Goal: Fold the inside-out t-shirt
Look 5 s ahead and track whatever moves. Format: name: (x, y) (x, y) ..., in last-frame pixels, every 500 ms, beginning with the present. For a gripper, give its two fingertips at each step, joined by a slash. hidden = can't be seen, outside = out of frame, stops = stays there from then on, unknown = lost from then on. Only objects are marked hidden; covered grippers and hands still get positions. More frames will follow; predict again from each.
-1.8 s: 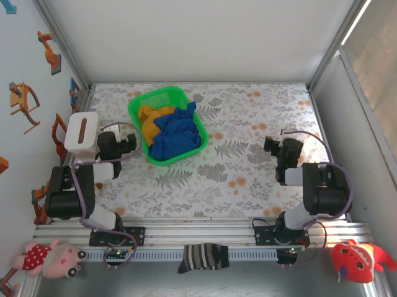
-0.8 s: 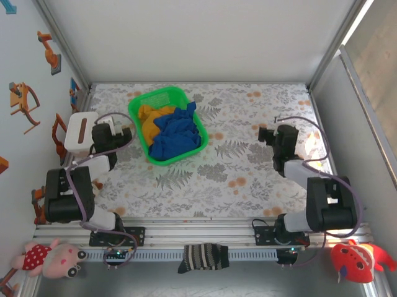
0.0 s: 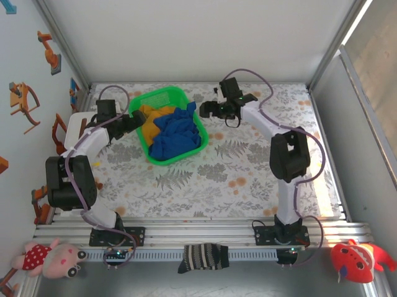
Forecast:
green plastic basket: (168, 126) (188, 122) (226, 115) (256, 114) (262, 114) (275, 114) (286, 115) (297, 115) (304, 116) stops
blue t-shirt: (176, 134) (193, 131) (229, 125) (261, 123) (267, 123) (278, 124) (288, 125) (298, 127) (302, 123) (266, 94) (198, 94)
yellow garment: (159, 124) (179, 120) (217, 112) (247, 111) (253, 111) (266, 111) (277, 112) (288, 114) (296, 116) stops
robot's left gripper: (126, 128)/(143, 119) (128, 128)/(143, 118) (126, 130)/(141, 120) (127, 129)/(143, 120) (130, 133)/(145, 123) (129, 138)/(144, 129) (128, 141)/(144, 131) (129, 142)/(145, 132) (131, 142)/(146, 133) (132, 140)/(147, 131) (132, 135)/(146, 125)
robot's right gripper: (203, 112)/(220, 114) (194, 123)/(209, 123) (253, 118)/(265, 120) (244, 93)/(260, 96) (195, 113)/(208, 115) (235, 102)/(248, 107) (253, 107)/(265, 112) (269, 93)/(284, 102) (299, 118)/(310, 126) (278, 56)/(278, 57) (229, 76)/(233, 82)

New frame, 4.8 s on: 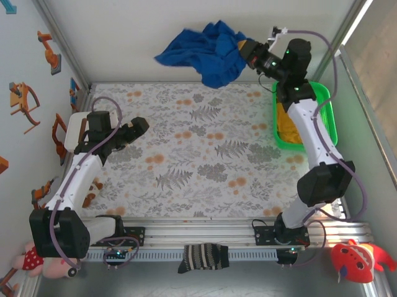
blue t-shirt: (207, 53) (190, 126) (189, 126) (190, 124) (192, 87) (196, 75) (197, 89) (198, 89) (197, 93) (192, 86) (193, 71)
robot's left gripper: (132, 135)/(147, 126) (132, 139)/(147, 128) (137, 132)/(154, 124) (147, 130)/(156, 127) (139, 76)/(139, 76) (117, 38)/(117, 38) (117, 41)/(117, 41) (112, 38)/(112, 38) (106, 31)/(106, 31) (124, 35)/(124, 35) (119, 30)/(119, 30)
robot's right gripper: (237, 45)/(238, 46) (227, 115)/(234, 119) (206, 124)/(214, 126) (210, 126)/(210, 126) (233, 65)/(233, 65) (255, 42)/(255, 42) (252, 55)/(252, 55) (261, 51)/(261, 51) (263, 44)/(263, 44) (238, 46)/(238, 46) (247, 53)/(247, 53)

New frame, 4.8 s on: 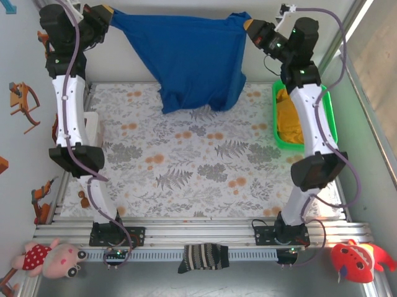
blue t-shirt: (192, 59) (194, 88) (197, 116) (197, 122) (198, 123) (200, 128) (202, 131) (203, 131) (203, 126) (188, 61) (130, 100)
robot's left gripper: (112, 11)/(112, 11) (146, 117)/(146, 117) (148, 150)/(148, 150) (145, 150)/(145, 150) (141, 143)/(141, 143) (137, 139)/(143, 135) (141, 160)/(152, 155) (145, 173)/(158, 169) (159, 156)/(159, 156) (89, 17)/(89, 17) (70, 20)/(70, 20)
robot's right gripper: (246, 24)/(246, 24) (237, 143)/(240, 146) (237, 144)/(247, 148) (231, 140)/(241, 141) (236, 128)/(236, 128) (257, 137)/(257, 137) (261, 169)/(261, 169) (259, 169)/(259, 169) (259, 155)/(259, 155) (294, 27)/(294, 27) (321, 27)/(321, 27)

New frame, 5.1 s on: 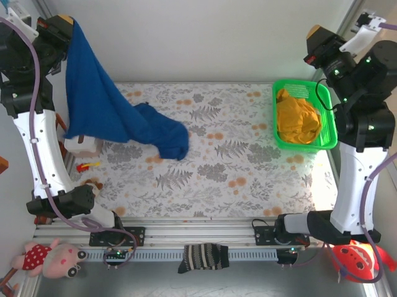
blue t-shirt: (116, 114) (129, 125) (163, 117) (182, 133) (182, 131) (182, 130) (192, 79) (194, 80) (196, 82) (197, 84) (195, 61)
robot's left gripper: (72, 20)/(72, 20) (135, 64)/(135, 64) (171, 35)/(171, 35) (178, 94)/(178, 94) (173, 83)/(173, 83) (168, 81)/(168, 81) (126, 37)/(126, 37) (119, 15)/(119, 15) (114, 23)/(114, 23) (125, 21)/(125, 21) (117, 26)/(117, 26)
robot's right gripper: (312, 29)/(312, 29) (235, 120)/(237, 121) (234, 118)/(240, 121) (200, 145)/(209, 146) (180, 140)/(191, 142) (190, 142)/(190, 142) (257, 58)/(257, 58) (271, 50)/(271, 50) (280, 44)/(280, 44) (258, 31)/(258, 31) (263, 57)/(263, 57)

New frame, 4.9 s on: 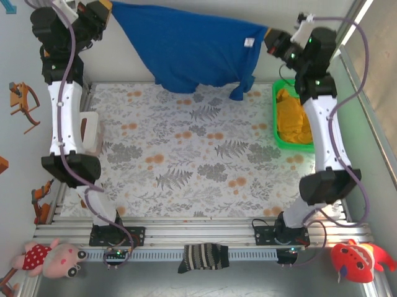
blue t-shirt: (194, 47) (197, 116) (195, 122) (198, 133) (200, 137) stops
robot's left gripper: (111, 6)/(111, 6) (144, 148)/(144, 148) (138, 165)/(138, 165) (137, 181)/(137, 181) (127, 185)/(141, 170) (143, 154)/(161, 148) (185, 162)/(202, 171) (198, 170)/(209, 181) (199, 175)/(208, 184) (203, 178)/(204, 180) (207, 160)/(207, 160)
robot's right gripper: (266, 32)/(266, 32) (243, 156)/(243, 156) (241, 167)/(241, 167) (246, 182)/(246, 182) (248, 180)/(255, 184) (236, 167)/(245, 168) (244, 183)/(244, 183) (245, 183)/(246, 183) (245, 183)/(246, 183) (245, 183)/(246, 184) (237, 172)/(243, 173)

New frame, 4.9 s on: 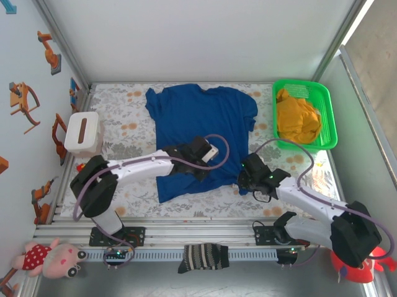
blue t-shirt: (200, 138) (202, 135) (203, 135) (204, 132) (204, 129) (205, 128) (207, 128) (210, 128) (218, 129) (218, 132) (220, 133)
robot's left gripper: (206, 170)/(206, 170) (205, 145)/(205, 145) (201, 147)/(201, 147) (199, 144)/(199, 144) (204, 139)/(204, 139) (206, 132)/(206, 132) (208, 136)/(208, 136) (216, 134)/(216, 134) (235, 148)/(235, 148) (228, 137)/(228, 137) (255, 143)/(255, 143)
robot's right gripper: (241, 179)/(246, 181) (213, 165)/(213, 165) (193, 170)/(193, 170) (207, 164)/(208, 164) (205, 156)/(205, 156) (202, 158)/(202, 158) (207, 151)/(207, 151) (197, 147)/(197, 147) (200, 137)/(200, 137) (195, 133)/(195, 134) (196, 120)/(202, 123)

